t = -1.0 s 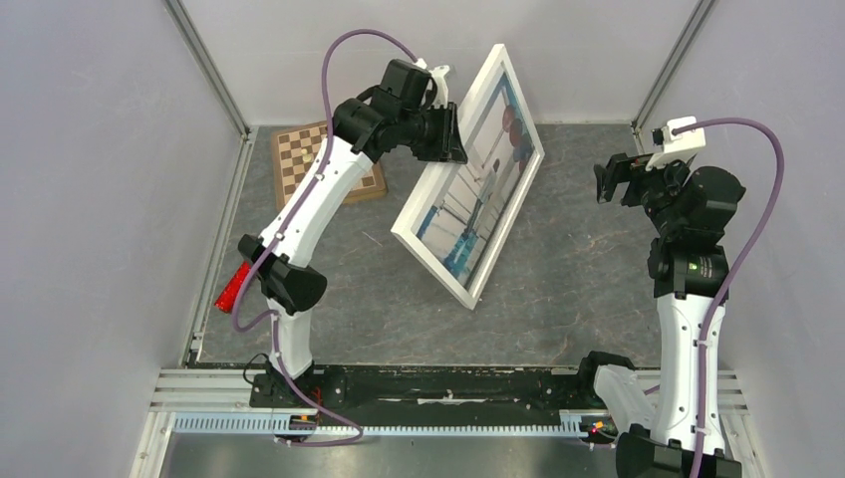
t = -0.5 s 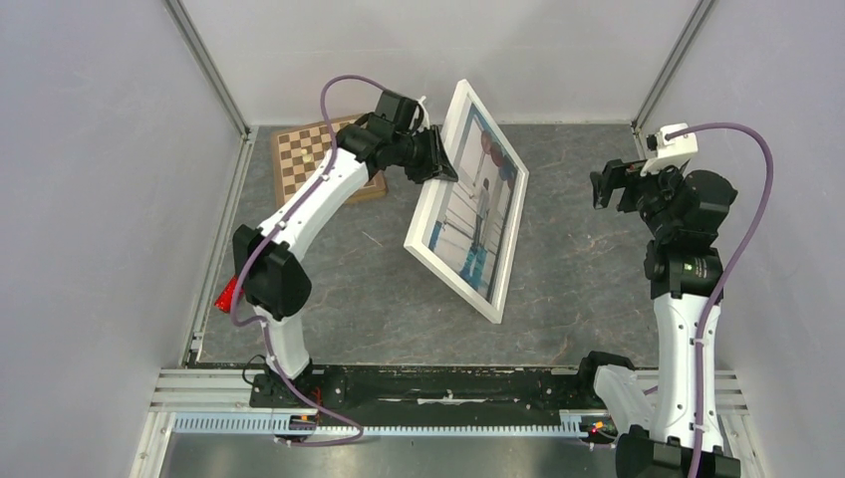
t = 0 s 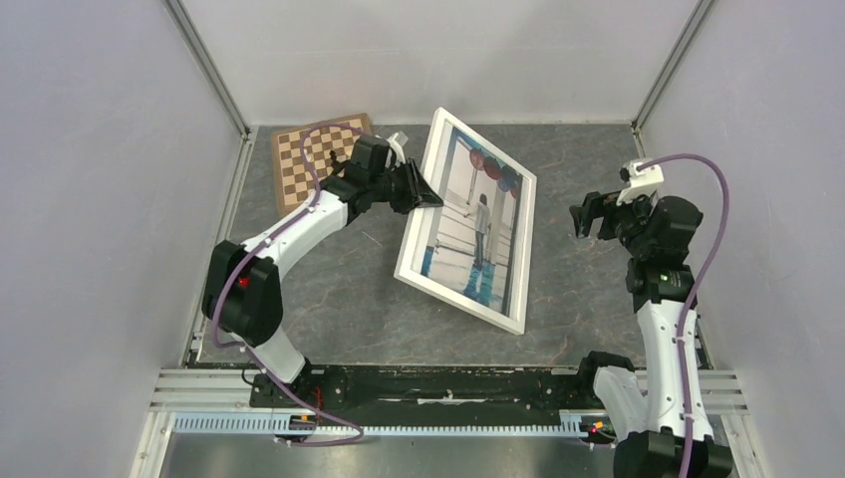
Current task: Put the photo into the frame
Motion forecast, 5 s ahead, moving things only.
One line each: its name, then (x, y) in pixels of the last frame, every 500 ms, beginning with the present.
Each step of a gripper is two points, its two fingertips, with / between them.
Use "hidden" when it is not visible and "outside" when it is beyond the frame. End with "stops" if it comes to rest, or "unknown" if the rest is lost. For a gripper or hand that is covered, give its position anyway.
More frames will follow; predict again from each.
white picture frame with photo: (474, 223) (490, 245) (493, 248) (494, 251) (494, 252) (494, 254) (494, 254) (496, 254) stops
robot's left gripper: (436, 206)/(442, 203) (442, 238)/(447, 235) (445, 246)/(451, 242) (443, 247)/(456, 237) (428, 246)/(447, 235) (404, 248)/(428, 239) (410, 255)/(433, 248) (425, 262)/(447, 256) (427, 272)/(451, 268) (404, 216)/(437, 216) (340, 182)/(380, 185)
robot's right gripper: (572, 206)/(610, 197) (552, 238)/(583, 228) (551, 238)/(583, 226) (551, 238)/(583, 226) (552, 239)/(583, 226) (557, 244)/(591, 234) (559, 254)/(592, 247) (557, 259)/(588, 253) (558, 246)/(589, 239) (571, 223)/(610, 212) (585, 223)/(628, 216)

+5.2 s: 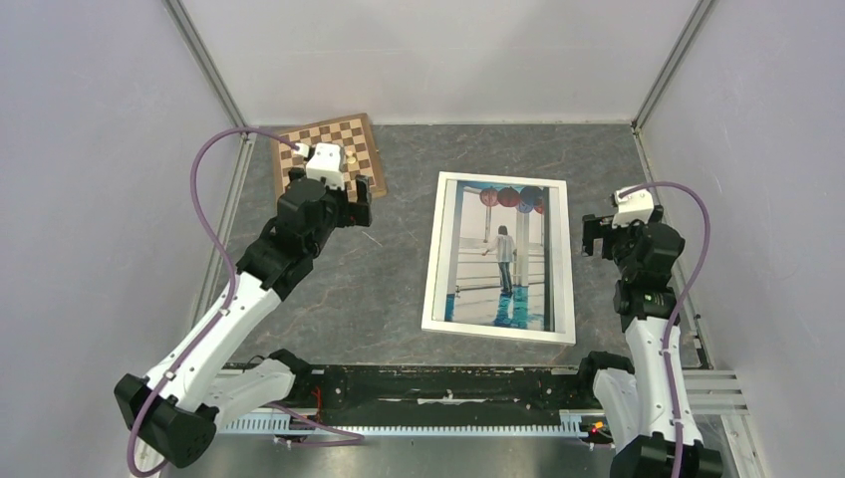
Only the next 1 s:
robot's left gripper: (329, 189)/(369, 193) (316, 205)/(355, 209) (311, 203)/(350, 207)

